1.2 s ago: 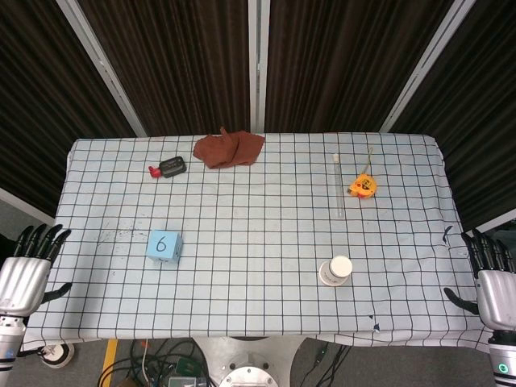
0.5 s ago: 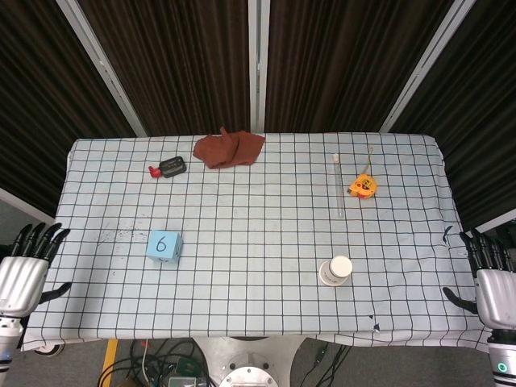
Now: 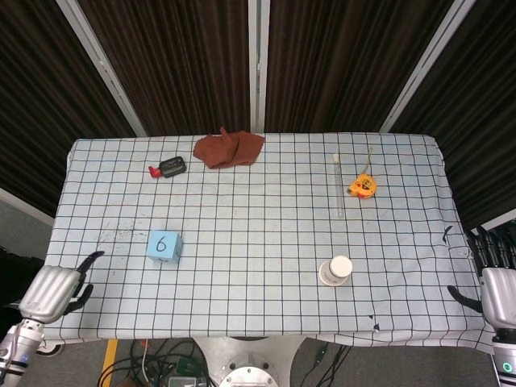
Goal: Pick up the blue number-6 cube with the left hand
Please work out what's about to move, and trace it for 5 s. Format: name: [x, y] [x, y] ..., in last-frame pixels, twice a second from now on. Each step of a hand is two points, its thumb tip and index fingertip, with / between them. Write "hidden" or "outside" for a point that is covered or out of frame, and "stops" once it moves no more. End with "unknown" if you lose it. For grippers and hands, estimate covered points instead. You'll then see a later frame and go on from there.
blue number-6 cube: [164, 246] [164, 246] [164, 246] [165, 244] [167, 240] [163, 234] [158, 229] [151, 228] [143, 227] [135, 224] [131, 223]
left robot hand: [92, 285]/[103, 252] [131, 293]/[150, 271] [153, 286]/[172, 266] [153, 277]/[169, 256] [164, 266]/[179, 251] [167, 252]/[180, 239] [165, 237]/[175, 225] [157, 224]/[165, 213] [144, 217]/[150, 207] [129, 216]/[133, 206] [115, 212]/[124, 186]

